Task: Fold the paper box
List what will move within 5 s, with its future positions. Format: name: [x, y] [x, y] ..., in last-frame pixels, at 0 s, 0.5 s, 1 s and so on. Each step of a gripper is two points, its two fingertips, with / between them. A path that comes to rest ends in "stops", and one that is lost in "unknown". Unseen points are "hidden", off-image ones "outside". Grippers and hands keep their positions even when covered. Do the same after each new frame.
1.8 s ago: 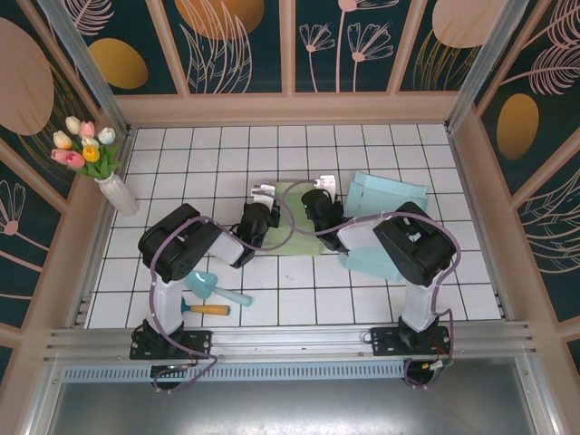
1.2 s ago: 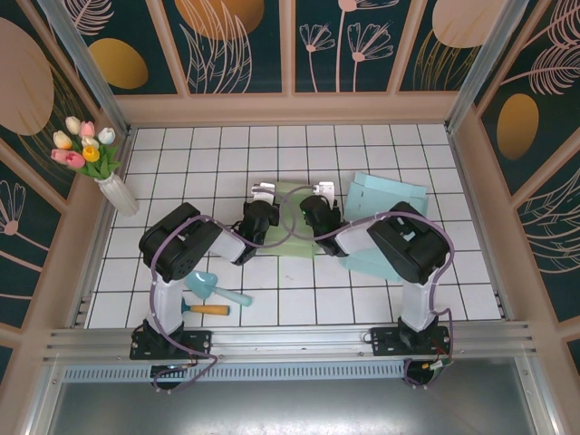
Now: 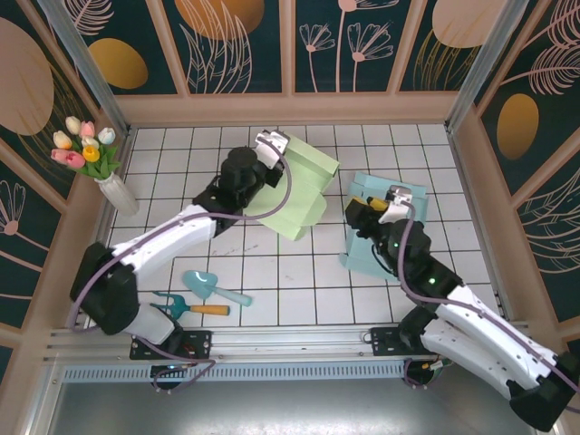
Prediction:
green paper box: [289, 186] [254, 214] [256, 223] [268, 226] [279, 230] [282, 230] [282, 230] [282, 230] [282, 230] [286, 227] [292, 222]
robot's left gripper: [277, 145]/[279, 146] [254, 171]/[255, 173] [281, 206]/[280, 207] [299, 220]/[298, 221] [305, 217]/[297, 225] [302, 200]/[299, 210] [257, 206]/[267, 211] [241, 231]/[254, 232] [232, 244]/[243, 244] [243, 240]/[251, 240] [251, 232]/[258, 233]
robot's right gripper: [352, 198]/[368, 199] [368, 208]/[384, 208] [369, 212]/[385, 211] [369, 213]/[386, 212] [370, 212]/[388, 212] [373, 211]/[391, 212] [354, 214]/[374, 214] [329, 211]/[348, 210] [343, 193]/[361, 193] [320, 196]/[334, 193] [311, 203]/[322, 198]

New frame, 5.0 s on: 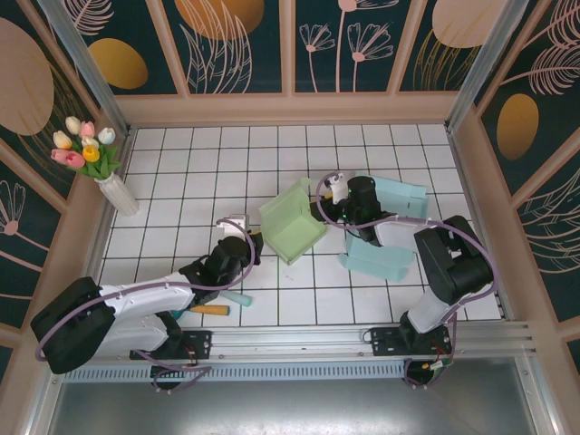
green paper box: [292, 222] [282, 220] [276, 215] [277, 218] [281, 221] [285, 223] [289, 225] [295, 234] [295, 235] [292, 231] [289, 227]
robot's left gripper: [251, 232]/[258, 233] [244, 220]/[252, 221] [249, 224]/[258, 225] [237, 217]/[248, 217] [238, 217]/[249, 218] [247, 216]/[248, 216] [258, 220]/[258, 221] [265, 225]/[265, 225] [267, 226]/[267, 227] [264, 212]/[267, 214] [254, 212]/[265, 215]
robot's right gripper: [311, 203]/[322, 198] [304, 207]/[315, 200] [305, 206]/[315, 200] [305, 207]/[315, 200] [305, 207]/[315, 200] [313, 203]/[325, 196] [314, 212]/[322, 200] [317, 221]/[322, 209] [318, 221]/[320, 215] [314, 222]/[314, 221] [314, 218]/[315, 217]

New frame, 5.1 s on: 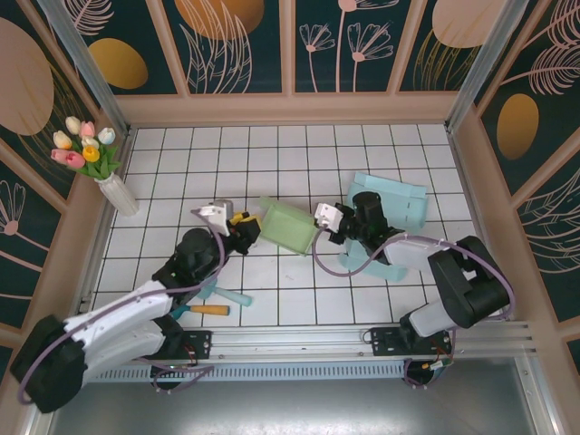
robot's left gripper: [249, 214]/[258, 217] [239, 180]/[269, 176] [249, 178]/[276, 174] [264, 186]/[286, 183] [266, 193]/[286, 189] [264, 207]/[282, 203] [262, 216]/[277, 210] [254, 223]/[269, 218] [251, 223]/[266, 217] [245, 228]/[261, 222] [240, 240]/[256, 234]
robot's right gripper: [315, 219]/[315, 218] [313, 222]/[313, 221] [316, 217]/[316, 217] [315, 217]/[315, 216] [316, 215]/[316, 214] [315, 220]/[316, 220] [314, 223]/[314, 221] [313, 229]/[316, 218] [317, 212]/[328, 204] [306, 216]/[322, 219] [304, 229]/[318, 231]

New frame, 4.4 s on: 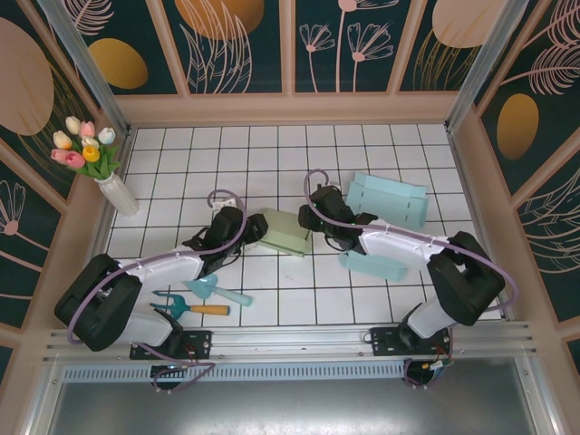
green paper box: [285, 232] [281, 234] [277, 236] [274, 238] [276, 238] [278, 238] stops
robot's left gripper: [246, 226]/[262, 220] [241, 238]/[256, 233] [236, 236]/[253, 230] [230, 226]/[254, 218] [240, 238]/[268, 233] [247, 243]/[273, 238] [248, 247]/[273, 241] [244, 242]/[271, 235] [245, 248]/[270, 242] [248, 250]/[269, 244] [250, 252]/[268, 246]
robot's right gripper: [305, 212]/[321, 214] [305, 229]/[320, 232] [303, 229]/[317, 231] stops

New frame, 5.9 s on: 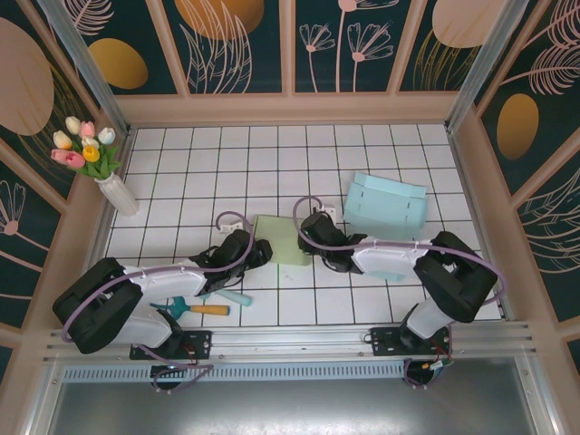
green paper box: [281, 240] [281, 239] [280, 239] [280, 239] [279, 239] [277, 238] [276, 237] [278, 232] stops
robot's left gripper: [251, 252]/[266, 247] [250, 252]/[266, 247] [249, 251]/[265, 246] [249, 251]/[265, 246] [249, 251]/[264, 246] [249, 251]/[264, 246] [249, 251]/[265, 246] [245, 242]/[268, 235] [246, 232]/[275, 223] [248, 237]/[275, 230] [250, 237]/[275, 231]
robot's right gripper: [305, 234]/[318, 235] [303, 249]/[315, 249] [297, 255]/[307, 256] [293, 257]/[303, 258] [293, 257]/[302, 258] [294, 256]/[302, 256] [300, 258]/[307, 257] [301, 253]/[311, 252] [304, 247]/[314, 246] [305, 247]/[317, 246] [307, 240]/[319, 240]

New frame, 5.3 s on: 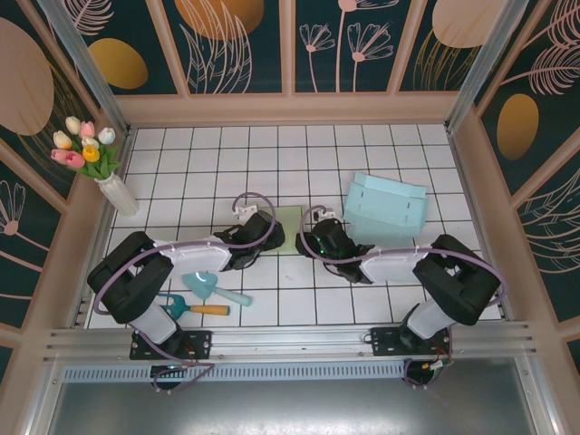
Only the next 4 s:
robot's left gripper: [252, 238]/[276, 231] [253, 237]/[276, 231] [250, 237]/[277, 229] [246, 238]/[270, 219] [253, 241]/[274, 221] [253, 243]/[273, 224] stops
robot's right gripper: [300, 237]/[312, 236] [301, 214]/[312, 214] [298, 214]/[308, 215] [299, 215]/[308, 216] [299, 215]/[308, 216] [299, 215]/[308, 217] [299, 216]/[308, 217] [299, 216]/[308, 218] [303, 233]/[312, 233]

